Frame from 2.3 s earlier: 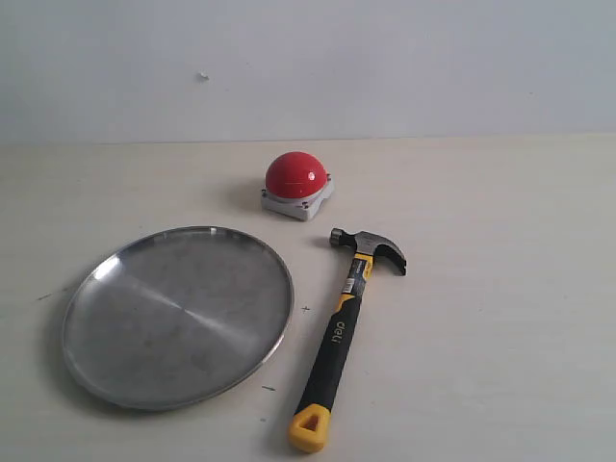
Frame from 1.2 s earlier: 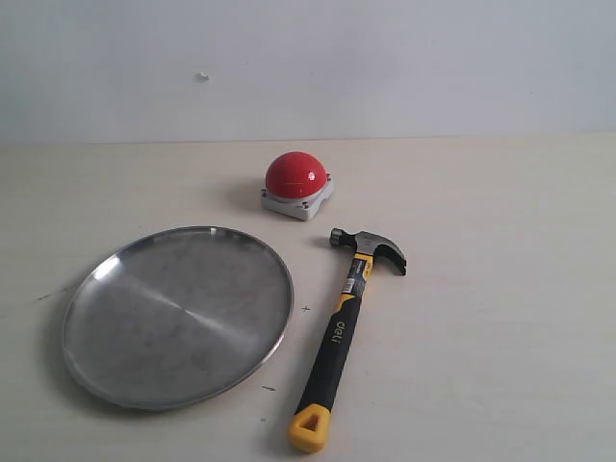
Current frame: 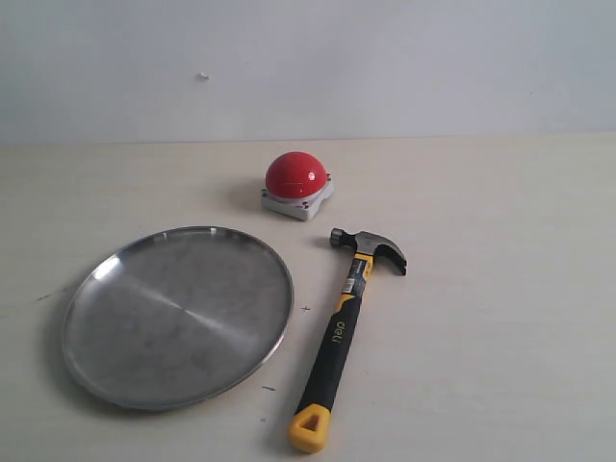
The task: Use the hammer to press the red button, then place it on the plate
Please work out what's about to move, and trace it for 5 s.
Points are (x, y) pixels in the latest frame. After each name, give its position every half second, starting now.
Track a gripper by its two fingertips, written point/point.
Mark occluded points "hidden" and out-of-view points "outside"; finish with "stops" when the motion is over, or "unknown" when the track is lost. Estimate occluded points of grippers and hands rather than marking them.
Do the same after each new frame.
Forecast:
black and yellow claw hammer: (342, 333) (342, 333) (342, 333) (342, 333) (342, 333) (342, 333) (342, 333) (340, 333) (350, 324) (375, 193) (380, 142)
robot's right gripper: outside outside (479, 84)/(479, 84) (442, 200)/(442, 200) (393, 263)/(396, 263) (347, 266)/(386, 280) (337, 260)/(369, 273) (340, 273)/(368, 284) (342, 264)/(367, 270) (357, 123)/(384, 122) (359, 67)/(388, 62)

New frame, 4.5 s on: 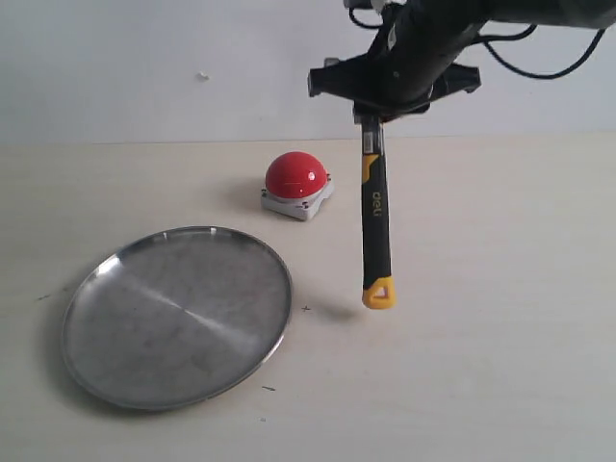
black and yellow claw hammer: (375, 193) (380, 142) (381, 122) (380, 124) (377, 129) (365, 147) (354, 165) (345, 178) (344, 172) (341, 170) (325, 161)
robot's left gripper: outside outside outside outside outside outside (92, 123)/(92, 123) (262, 187)/(293, 216) (328, 209)/(367, 245) (357, 210)/(397, 237) (364, 222)/(380, 229)
robot's right gripper: (357, 123)/(384, 122) (359, 67)/(388, 62) (371, 24)/(402, 20) (369, 32)/(400, 31) (369, 32)/(400, 31) (370, 57)/(401, 58) (347, 110)/(376, 110) (323, 107)/(351, 106) (322, 101)/(350, 101) stops

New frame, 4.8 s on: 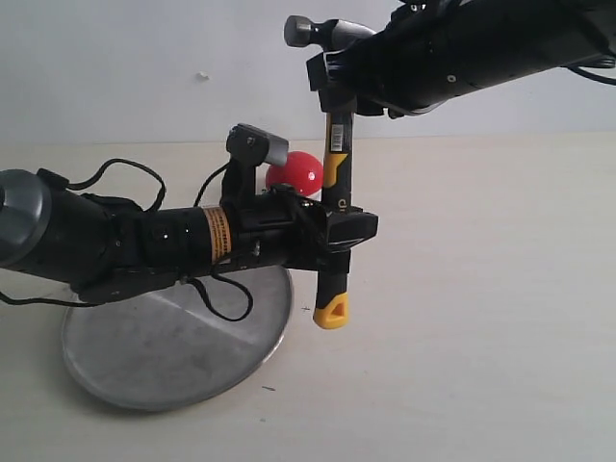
black and yellow claw hammer: (338, 167) (305, 152) (272, 136) (240, 137) (193, 122) (205, 118) (229, 117) (249, 115) (251, 115) (254, 115) (255, 105)
robot's left gripper: (365, 222)/(380, 230) (358, 221)/(374, 227) (291, 166)/(299, 163) (256, 172)/(263, 169) (207, 151)/(213, 147) (209, 156)/(216, 154) (241, 166)/(248, 164) (265, 144)/(273, 141) (269, 145)/(277, 143) (271, 147)/(279, 147) (272, 150)/(280, 153)
robot's right gripper: (320, 100)/(348, 99) (316, 97)/(349, 93) (316, 85)/(359, 70) (309, 116)/(354, 86) (292, 148)/(336, 115) (317, 134)/(335, 125) (325, 112)/(339, 113) (273, 130)/(288, 122) (270, 112)/(286, 103) (258, 117)/(276, 105) (255, 123)/(272, 102)

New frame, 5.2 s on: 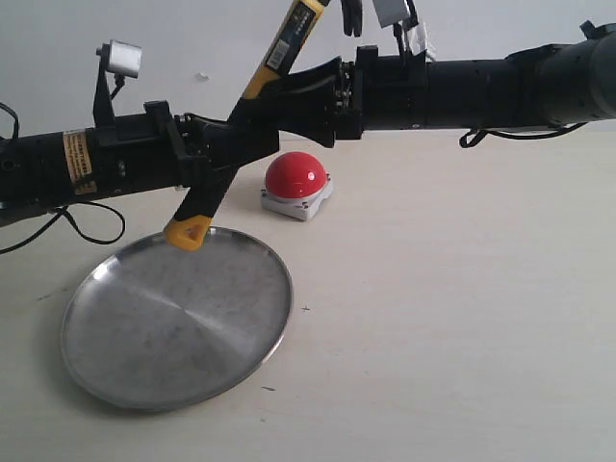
black and yellow claw hammer: (254, 98) (262, 92) (262, 91) (261, 88) (260, 80) (267, 72) (274, 63) (310, 66) (363, 77) (390, 94) (397, 108)
robot's left gripper: (271, 134)/(279, 138) (279, 126)/(288, 132) (280, 124)/(289, 130) (279, 121)/(288, 127) (276, 109)/(286, 114) (295, 104)/(305, 106) (312, 85)/(323, 85) (325, 117)/(368, 130) (217, 100)/(233, 100) (97, 114)/(98, 114) outside
robot's right gripper: (253, 114)/(270, 95) (206, 106)/(225, 92) (208, 104)/(223, 93) (211, 102)/(222, 94) (213, 85)/(229, 82) (217, 68)/(234, 66) (221, 46)/(237, 45) (259, 41)/(273, 41) (317, 60)/(332, 57) (332, 88)/(347, 85) (333, 100)/(348, 98)

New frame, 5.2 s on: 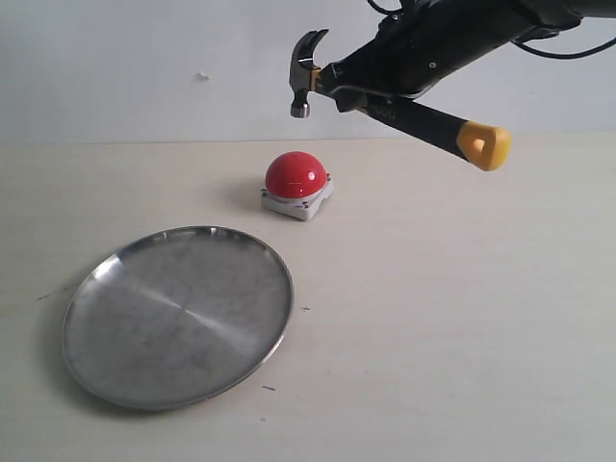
black and yellow claw hammer: (399, 111) (443, 142) (393, 147) (381, 156) (358, 167) (363, 115) (358, 160) (335, 138) (267, 191) (205, 243) (186, 282)
robot's right gripper: (338, 103)/(353, 101) (378, 118)/(395, 114) (324, 123)/(341, 116) (335, 120)/(353, 114) (312, 164)/(327, 159) (315, 87)/(332, 83) (313, 138)/(328, 134) (277, 107)/(294, 104) (176, 159)/(191, 160) (142, 222)/(157, 221) (140, 272)/(156, 271)

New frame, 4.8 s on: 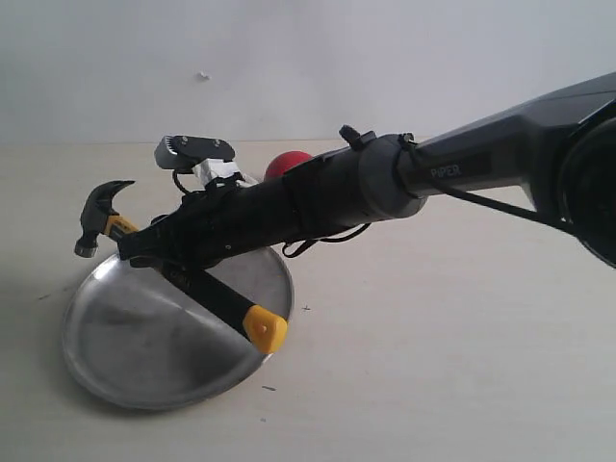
black and yellow claw hammer: (183, 274) (191, 294) (196, 307) (197, 312) stops
robot's right gripper: (127, 255)/(143, 253) (144, 276)/(160, 274) (149, 291)/(164, 287) (150, 294)/(165, 289) (154, 293)/(173, 286) (157, 289)/(179, 281) (137, 178)/(162, 168) (214, 141)/(238, 127) (399, 38)/(425, 29) (383, 160)/(405, 149) (382, 162)/(404, 152)

